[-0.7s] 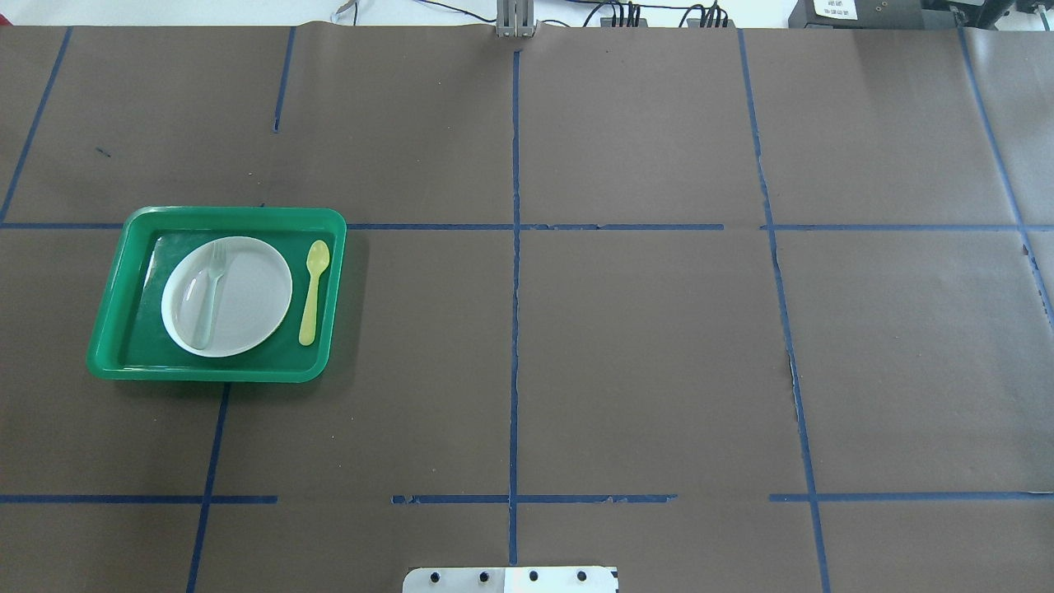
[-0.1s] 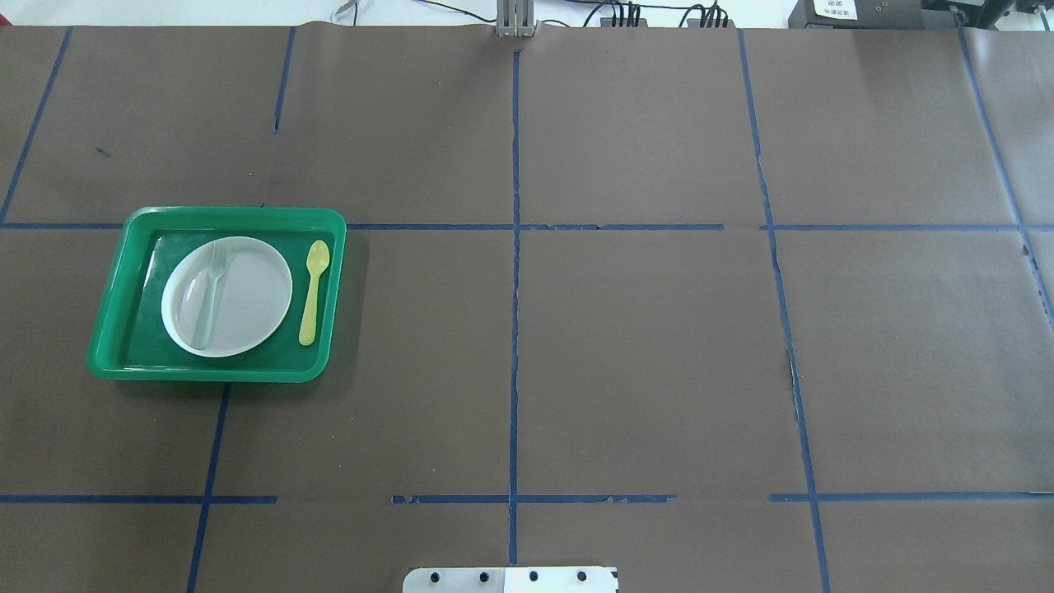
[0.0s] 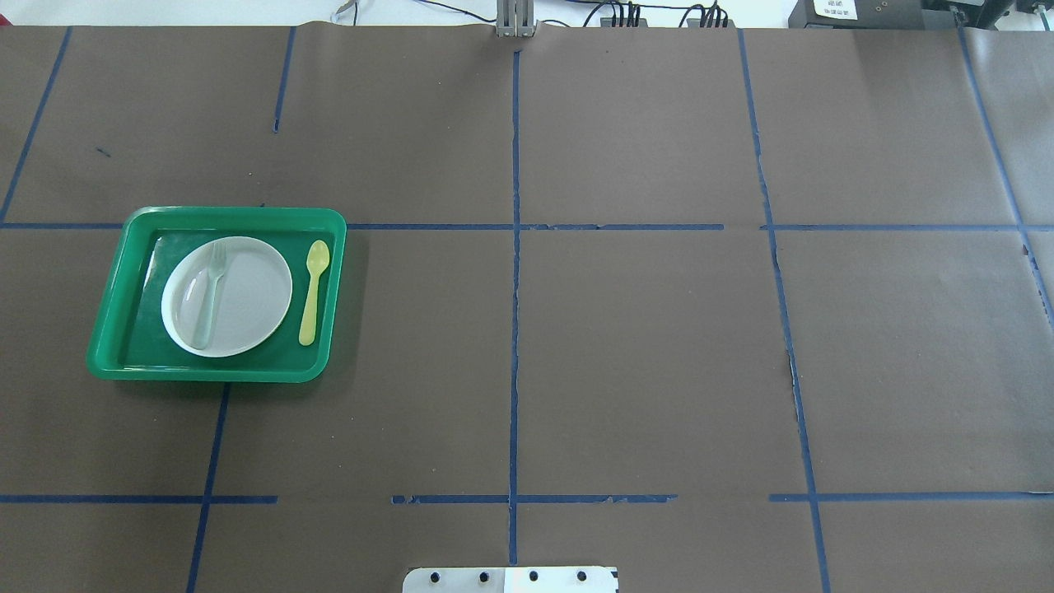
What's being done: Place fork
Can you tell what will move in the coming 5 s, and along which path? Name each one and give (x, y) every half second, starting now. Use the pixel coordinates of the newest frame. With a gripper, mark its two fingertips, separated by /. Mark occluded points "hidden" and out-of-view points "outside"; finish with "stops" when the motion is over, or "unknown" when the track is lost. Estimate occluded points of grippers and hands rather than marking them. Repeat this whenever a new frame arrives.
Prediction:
pale green plastic fork: (211, 295) (211, 295) (211, 295) (211, 295) (211, 295) (211, 295) (209, 294) (200, 288) (178, 280) (149, 280) (138, 280)
robot's left gripper: outside outside (17, 232)/(83, 238) (140, 274)/(199, 277) (176, 299)/(227, 302) (181, 310)/(229, 313) (196, 315)/(219, 316) (200, 314)/(213, 315) (156, 301)/(169, 300) (126, 303)/(140, 302) (131, 302)/(143, 301)

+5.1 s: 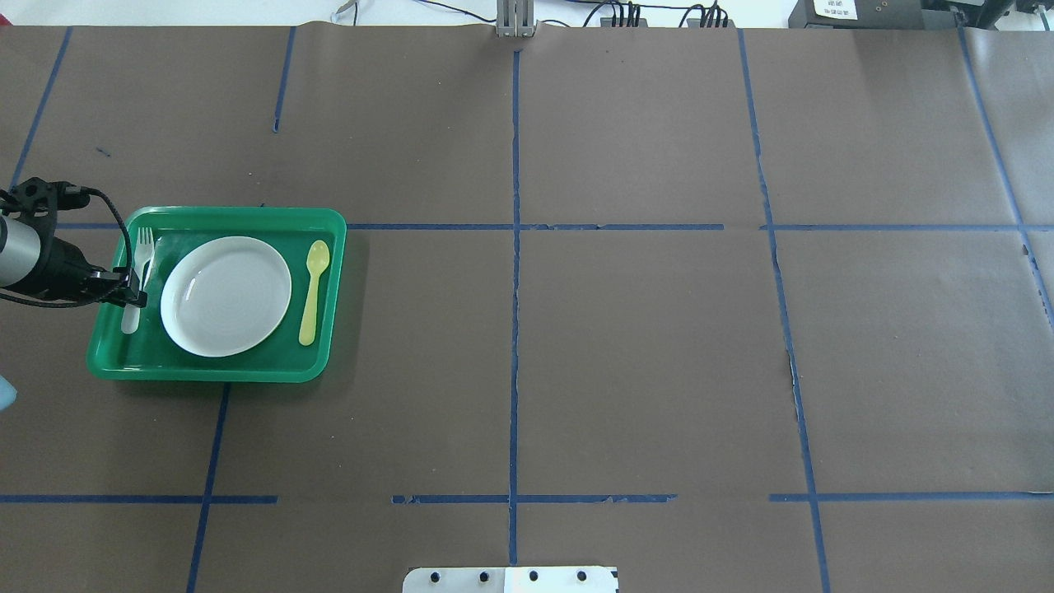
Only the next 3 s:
robot's left gripper: (131, 302)/(143, 301) (130, 301)/(147, 300) (111, 295)/(148, 294) outside/(32, 266) outside outside outside

